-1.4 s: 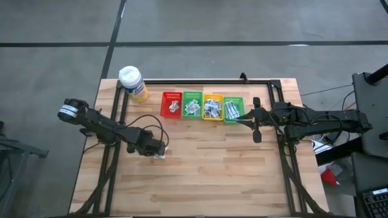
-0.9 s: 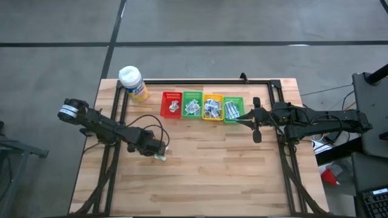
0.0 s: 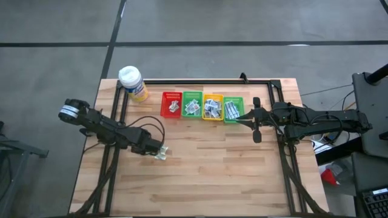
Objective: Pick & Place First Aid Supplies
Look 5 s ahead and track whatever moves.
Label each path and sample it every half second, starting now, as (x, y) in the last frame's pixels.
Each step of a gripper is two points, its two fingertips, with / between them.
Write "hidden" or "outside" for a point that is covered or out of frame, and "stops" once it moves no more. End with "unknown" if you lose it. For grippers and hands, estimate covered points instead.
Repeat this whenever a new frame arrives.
robot's left gripper: (142, 151)/(142, 151) (145, 149)/(146, 150) (144, 149)/(148, 150) (143, 148)/(147, 149) (153, 150)/(157, 151) (154, 151)/(158, 152) (154, 152)/(157, 153) (153, 152)/(156, 153) (154, 152)/(154, 152) (153, 151)/(153, 151) (153, 138)/(153, 138)

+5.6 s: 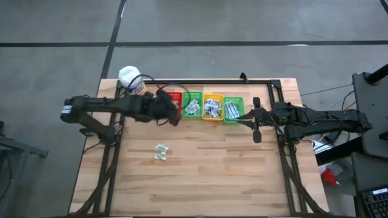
robot's left gripper: (170, 102)/(170, 102) (175, 91)/(175, 91) (175, 102)/(175, 102) (171, 107)/(171, 107) (171, 107)/(171, 107) (171, 103)/(174, 107) (171, 111)/(174, 115) (171, 129)/(173, 133) (166, 148)/(168, 153) (162, 158)/(163, 163) (160, 156)/(161, 161)

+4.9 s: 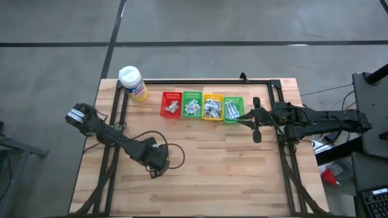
robot's left gripper: (159, 156)/(161, 161) (159, 156)/(160, 161) (158, 157)/(159, 162) (159, 161)/(159, 162) (160, 164)/(160, 164) (165, 162)/(165, 162) (173, 130)/(173, 130) (171, 102)/(171, 102) (170, 102)/(170, 102) (170, 108)/(170, 108) (170, 108)/(170, 108)

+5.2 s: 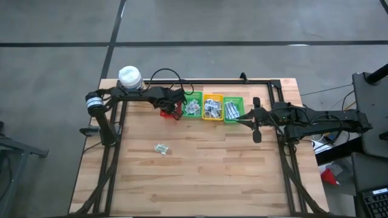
robot's left gripper: (170, 108)/(170, 108) (168, 106)/(172, 109) (170, 113)/(174, 116) (168, 128)/(171, 133) (168, 138)/(173, 141) (168, 141)/(174, 144) (169, 145)/(174, 148) (168, 148)/(173, 151) (167, 146)/(172, 149) (166, 146)/(171, 149) (163, 146)/(168, 150)

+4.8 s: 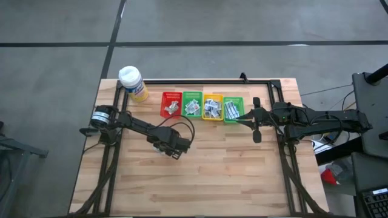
robot's left gripper: (163, 146)/(168, 149) (164, 146)/(170, 150) (164, 146)/(168, 149) (168, 147)/(170, 148) (169, 148)/(170, 148) (170, 144)/(170, 144) (180, 126)/(180, 126) (180, 102)/(180, 102) (173, 88)/(173, 88) (175, 100)/(175, 100) (174, 104)/(174, 104)

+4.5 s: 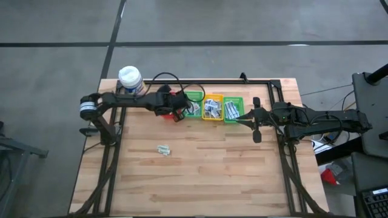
robot's left gripper: (175, 100)/(175, 100) (174, 104)/(174, 104) (173, 104)/(173, 104) (176, 104)/(176, 104) (174, 102)/(177, 107) (168, 103)/(172, 109) (173, 129)/(176, 135) (174, 141)/(180, 145) (171, 144)/(179, 146) (167, 149)/(174, 150) (166, 150)/(174, 151)

